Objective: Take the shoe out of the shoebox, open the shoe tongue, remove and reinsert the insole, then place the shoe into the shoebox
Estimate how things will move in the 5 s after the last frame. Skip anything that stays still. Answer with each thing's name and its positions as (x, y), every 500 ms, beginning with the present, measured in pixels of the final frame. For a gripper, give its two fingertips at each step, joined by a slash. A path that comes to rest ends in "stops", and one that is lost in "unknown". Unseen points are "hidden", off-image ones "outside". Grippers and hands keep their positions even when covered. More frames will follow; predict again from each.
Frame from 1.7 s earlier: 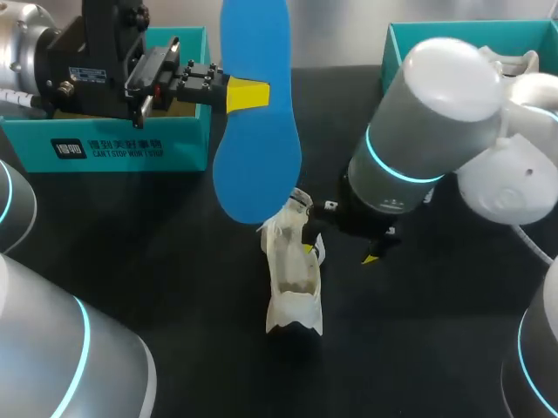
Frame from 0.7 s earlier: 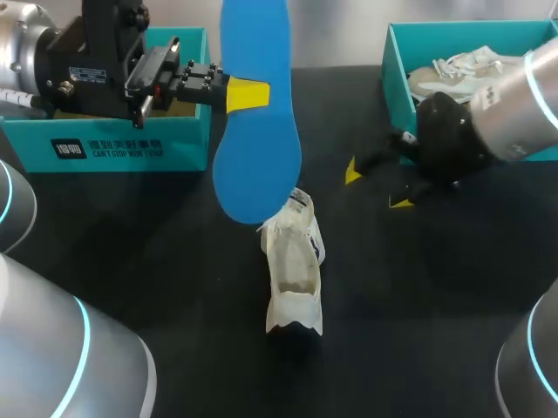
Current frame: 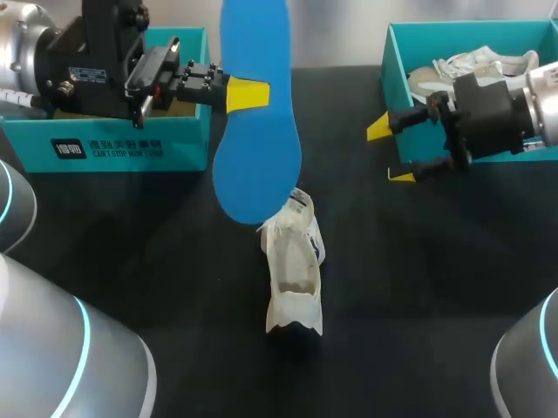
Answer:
black and blue insole: (256, 108) (255, 96) (254, 83) (260, 106) (263, 111) (270, 120) (277, 130) (277, 144) (278, 154) (282, 158) (285, 157)
robot's left gripper: (267, 83)/(267, 86) (271, 69)/(271, 72) (263, 71)/(263, 75) (268, 97)/(268, 101) (268, 102)/(268, 106) (273, 119)/(273, 122) (279, 123)/(279, 126) (282, 149)/(282, 151) (283, 159)/(284, 161) (288, 160)/(288, 162) (293, 161)/(293, 163)
robot's right gripper: (367, 132)/(386, 167) (358, 111)/(368, 152) (361, 110)/(366, 152) (362, 109)/(366, 151) (361, 109)/(366, 151) (362, 109)/(366, 151) (361, 109)/(366, 151) (360, 109)/(364, 151) (329, 107)/(333, 148) (299, 112)/(306, 152) (288, 126)/(292, 145)

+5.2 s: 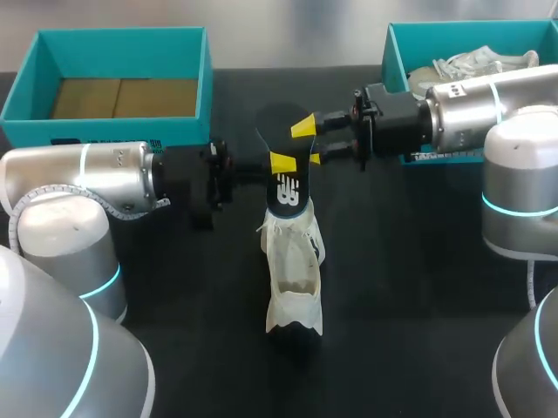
black and blue insole: (286, 157) (286, 157) (287, 156) (288, 153) (293, 157) (289, 167) (286, 174) stops
robot's left gripper: (294, 160)/(294, 162) (295, 163)/(295, 164) (295, 163)/(295, 164) (296, 161)/(295, 167) (269, 124)/(267, 163) (244, 83)/(229, 131) (251, 69)/(217, 109) (278, 50)/(235, 87) (307, 51)/(253, 72) (318, 63)/(257, 68) (311, 59)/(249, 68)
robot's right gripper: (289, 128)/(292, 145) (288, 132)/(290, 144) (287, 135)/(288, 140) (287, 135)/(287, 137) (296, 141)/(297, 143) (294, 154)/(294, 156) (285, 158)/(286, 160) stops

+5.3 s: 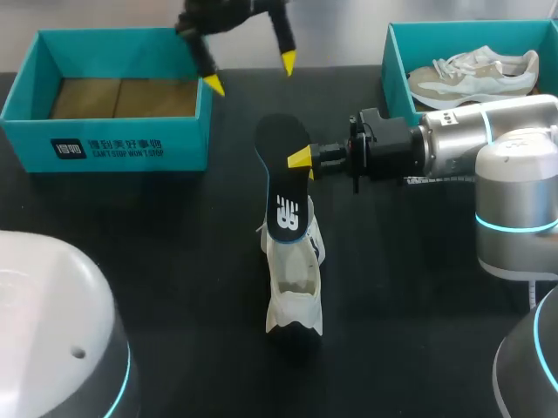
robot's left gripper: (283, 66)/(225, 85) (255, 74)/(210, 111) (229, 89)/(201, 132) (215, 102)/(205, 149) (229, 114)/(225, 160) (233, 122)/(232, 167) (255, 122)/(253, 170) (269, 133)/(268, 161) (284, 136)/(283, 151) (291, 135)/(290, 147) (294, 136)/(293, 146)

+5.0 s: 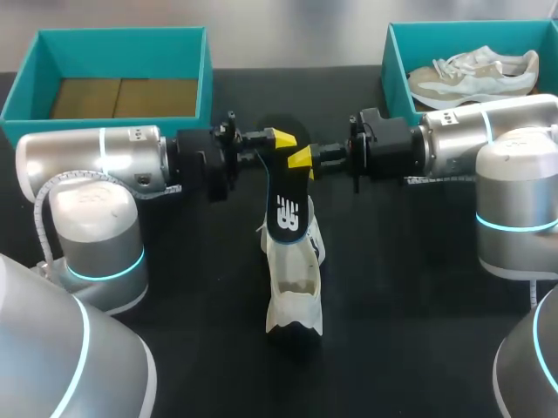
black and blue insole: (285, 175) (285, 175) (283, 179) (276, 195) (256, 214) (242, 221) (244, 237) (251, 265) (249, 275) (246, 288) (239, 301)
robot's left gripper: (294, 136)/(293, 146) (292, 141)/(292, 146) (292, 142)/(291, 145) (284, 157)/(283, 160) (266, 177)/(266, 180) (256, 189)/(255, 192) (264, 194)/(264, 197) (276, 230)/(275, 234) (276, 249)/(275, 253) (276, 250)/(276, 254) (270, 272)/(269, 277)
robot's right gripper: (285, 158)/(286, 160) (285, 158)/(286, 160) (285, 153)/(287, 164) (311, 153)/(324, 181) (319, 164)/(336, 184) (332, 187)/(349, 187) (333, 195)/(348, 187) (344, 239)/(355, 217) (340, 267)/(349, 233) (329, 272)/(337, 233) (324, 300)/(327, 253)

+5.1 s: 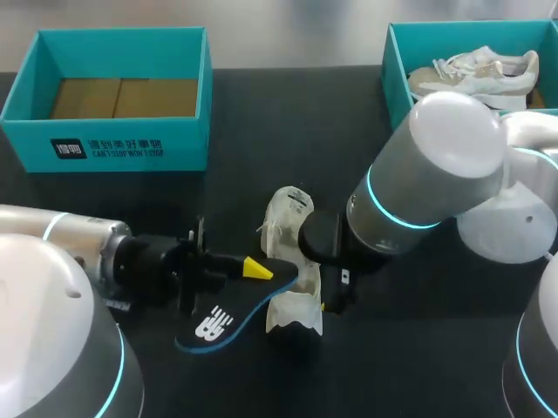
black and blue insole: (237, 304) (239, 314) (242, 319) (247, 318) (255, 315) (267, 307) (272, 304) (280, 301) (284, 296) stops
robot's left gripper: (269, 274)/(269, 278) (270, 281)/(269, 285) (274, 290)/(274, 294) (277, 291)/(277, 295) (284, 288)/(284, 292) (293, 284)/(293, 288) (298, 285)/(298, 288) (302, 279)/(302, 283) (306, 278)/(306, 282) (306, 274)/(306, 278) (303, 273)/(303, 276)

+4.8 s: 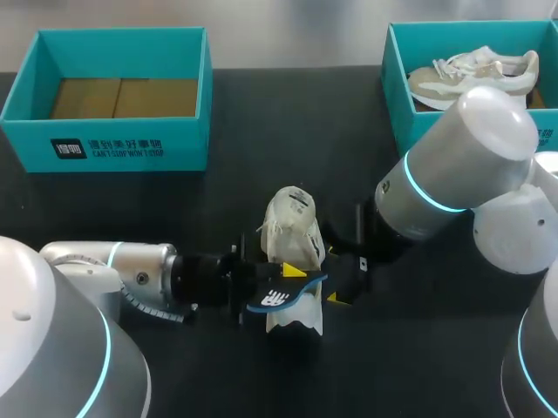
black and blue insole: (284, 293) (282, 293) (285, 293) (288, 285) (289, 283) (289, 285) (291, 287) (293, 283) (294, 281) (296, 280) (299, 278)
robot's left gripper: (305, 273)/(305, 277) (300, 275)/(300, 279) (299, 274)/(299, 278) (298, 268)/(298, 271) (298, 268)/(298, 271) (298, 269)/(298, 272) (296, 266)/(296, 269) (298, 265)/(298, 268) (299, 260)/(299, 271) (303, 256)/(303, 271) (309, 261)/(309, 266)

